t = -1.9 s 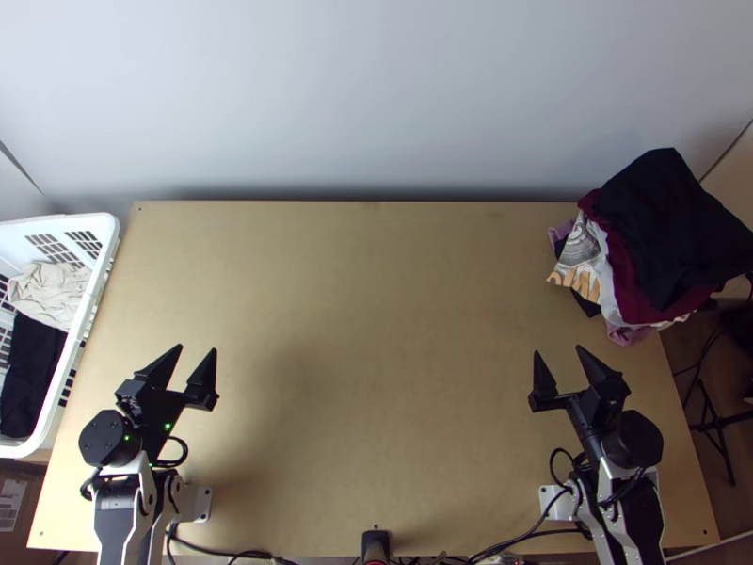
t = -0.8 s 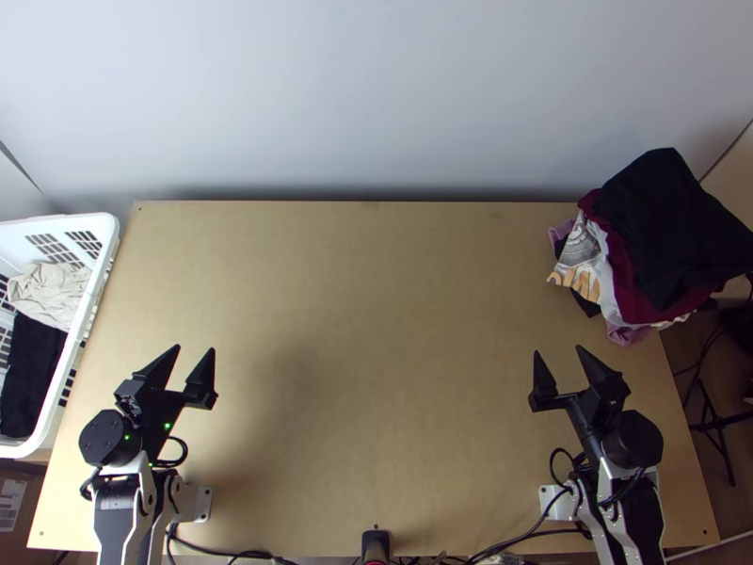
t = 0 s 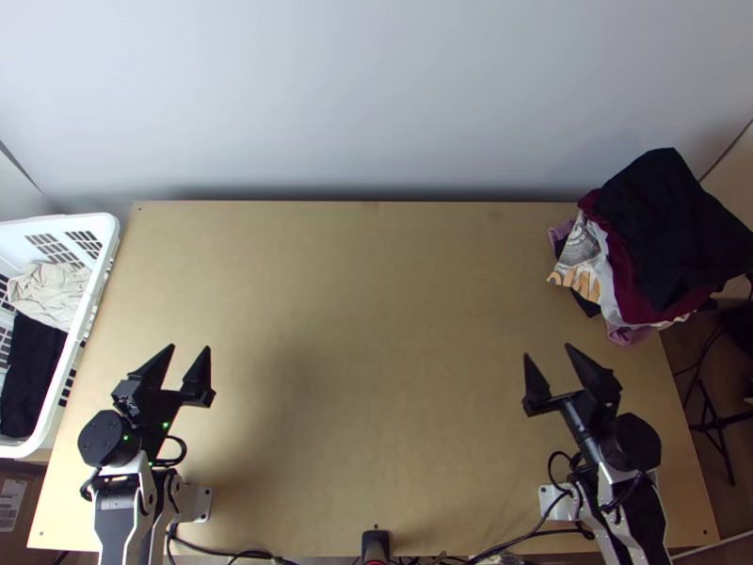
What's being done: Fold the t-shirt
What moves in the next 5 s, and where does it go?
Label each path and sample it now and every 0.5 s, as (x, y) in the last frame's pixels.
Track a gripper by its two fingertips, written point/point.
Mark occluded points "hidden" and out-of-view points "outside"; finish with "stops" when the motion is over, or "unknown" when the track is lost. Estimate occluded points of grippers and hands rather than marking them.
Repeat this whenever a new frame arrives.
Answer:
robot's left gripper: (178, 346)/(214, 350) (155, 341)/(195, 340) (111, 295)/(157, 289) (97, 234)/(143, 223) (114, 212)/(158, 203) (131, 215)/(172, 206) (132, 216)/(173, 208) (117, 219)/(157, 208) (57, 231)/(96, 215) (25, 265)/(59, 246) (27, 288)/(58, 270)
robot's right gripper: (520, 355)/(564, 344) (540, 339)/(583, 332) (566, 287)/(613, 282) (563, 181)/(616, 184) (560, 137)/(610, 145) (538, 166)/(583, 173) (522, 184)/(567, 190) (515, 195)/(559, 201) (504, 203)/(548, 206) (498, 210)/(541, 211) (486, 213)/(529, 213)

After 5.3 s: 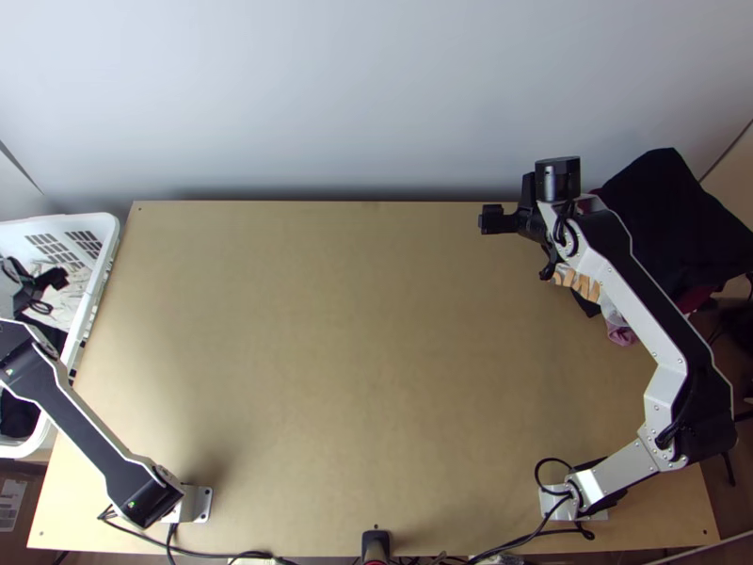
cream t-shirt: (51, 294) (51, 294) (51, 294) (51, 294) (48, 289) (46, 270) (68, 234) (143, 220) (227, 248) (280, 270) (326, 289)
robot's left gripper: (28, 298)/(59, 280) (45, 310)/(75, 294) (67, 306)/(80, 300) (58, 294)/(58, 294) (18, 256)/(18, 256) outside (29, 159)/(29, 159) (182, 146)/(182, 146) (338, 229)/(338, 229) (421, 291)/(421, 291) (474, 318)/(474, 318)
robot's right gripper: (484, 213)/(527, 212) (485, 211)/(528, 208) (484, 209)/(528, 206) (480, 214)/(524, 209) (474, 220)/(517, 215) (472, 224)/(516, 219) (460, 238)/(503, 231) (466, 274)/(506, 270) (479, 295)/(519, 294) (488, 307)/(526, 307) (500, 319)/(537, 322)

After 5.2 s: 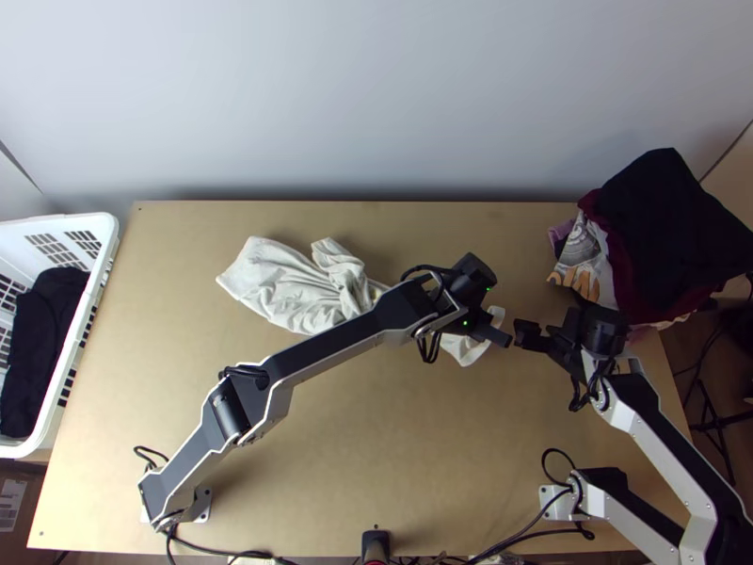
cream t-shirt: (347, 298) (348, 299) (348, 301) (348, 301) (348, 301) (348, 301) (348, 301) (348, 301) (349, 300) (360, 286) (374, 280)
robot's left gripper: (489, 326)/(489, 326) (485, 332)/(485, 332) (460, 338)/(494, 357) (440, 300)/(478, 319) (374, 289)/(411, 302) (369, 284)/(407, 296) (361, 279)/(398, 291) (357, 279)/(394, 292) (350, 281)/(387, 294) (332, 294)/(369, 308) (316, 333)/(349, 353)
robot's right gripper: (512, 320)/(547, 327) (512, 307)/(543, 318) (525, 300)/(553, 314) (509, 314)/(537, 326) (474, 336)/(501, 343) (466, 337)/(493, 343) (478, 332)/(506, 337) (463, 332)/(488, 335) (480, 327)/(480, 327) (509, 264)/(509, 264) (527, 204)/(527, 204)

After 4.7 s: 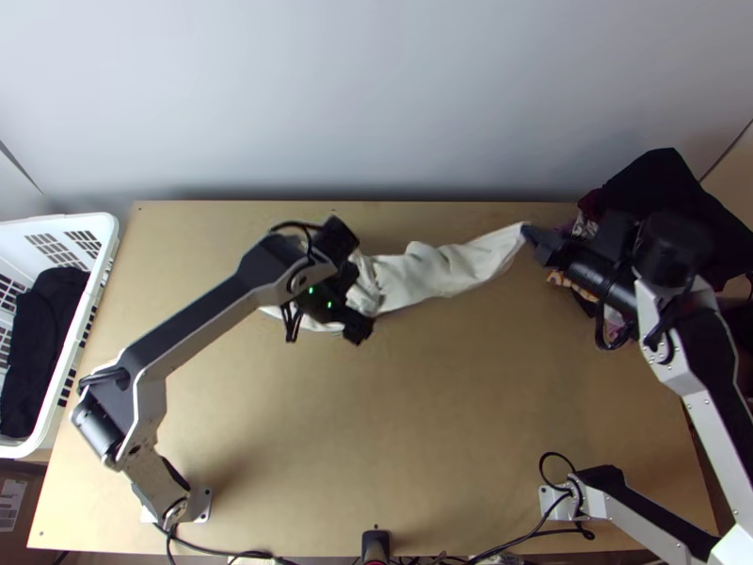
cream t-shirt: (365, 279) (379, 281) (394, 284) (397, 282) (388, 291) (390, 271) (402, 266) (403, 264) (404, 262) (406, 259) (388, 256)
robot's left gripper: (329, 319)/(364, 339) (309, 317)/(343, 332) (321, 303)/(347, 327) (337, 325)/(337, 325) (345, 279)/(345, 279) (260, 190)/(273, 180) (277, 245)/(305, 238) (315, 295)/(345, 310) (332, 282)/(357, 307) (333, 264)/(353, 284) (317, 240)/(319, 241)
robot's right gripper: (520, 225)/(520, 225) (527, 205)/(527, 205) (522, 214)/(522, 214) (523, 209)/(523, 209) (525, 205)/(526, 205) (528, 210)/(528, 210) (529, 215)/(529, 215) (529, 215)/(529, 215) (537, 208)/(537, 208) stops

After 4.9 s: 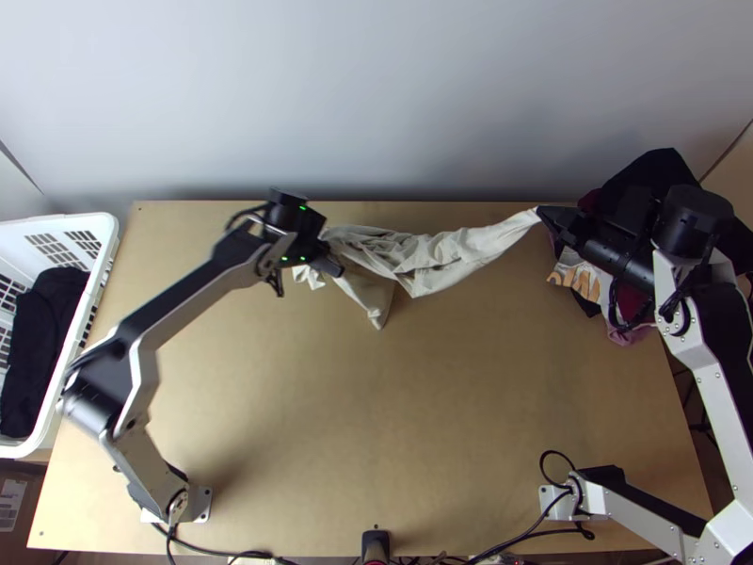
cream t-shirt: (398, 257) (349, 253) (374, 297) (351, 253) (374, 244) (435, 276) (436, 278) (437, 278) (438, 278) (442, 277) (448, 268)
robot's left gripper: (325, 246)/(326, 247) (265, 217)/(267, 217) (279, 301)/(281, 301) (252, 250)/(253, 250) (240, 254)/(250, 222) (285, 307)/(308, 291) (354, 305)/(387, 313) (404, 283)/(430, 313) (425, 289)/(445, 324) (435, 283)/(445, 298) (397, 211)/(397, 211)
robot's right gripper: (535, 207)/(535, 207) (540, 189)/(540, 189) (556, 167)/(556, 167) (564, 158)/(565, 158) (562, 167)/(562, 167) (559, 171)/(559, 171) (560, 182)/(560, 182) (562, 188)/(562, 188) (566, 190)/(566, 190) stops

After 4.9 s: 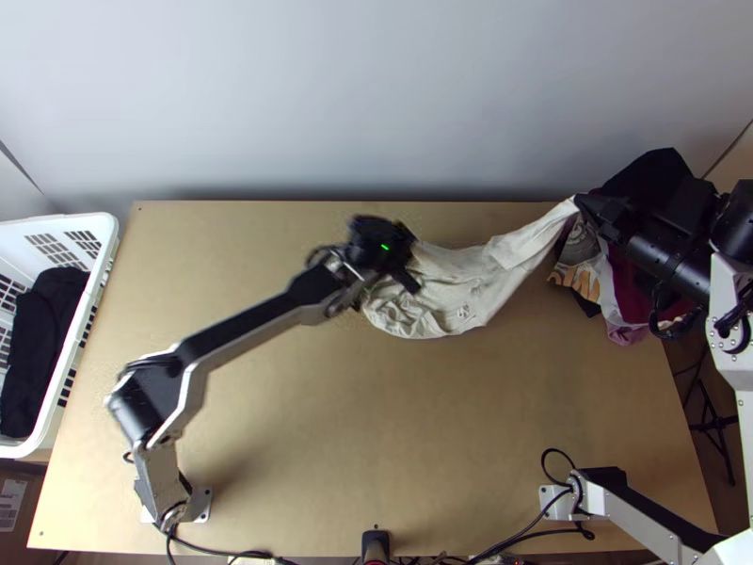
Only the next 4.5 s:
cream t-shirt: (449, 275) (442, 239) (434, 202) (442, 266) (448, 341) (450, 365) (453, 364) stops
robot's left gripper: (413, 236)/(413, 236) (322, 119)/(322, 119) (315, 132)/(315, 132) (345, 265)/(345, 265) (312, 441)/(327, 466) (304, 468)/(321, 496) (328, 462)/(355, 484) (349, 466)/(381, 484) (385, 473)/(416, 493) (393, 492)/(424, 518)
robot's right gripper: (572, 195)/(572, 195) (595, 133)/(595, 133) (613, 46)/(613, 46) (596, 135)/(596, 135) (576, 199)/(576, 199) (578, 203)/(578, 204) (598, 201)/(598, 201) (611, 202)/(612, 202) stops

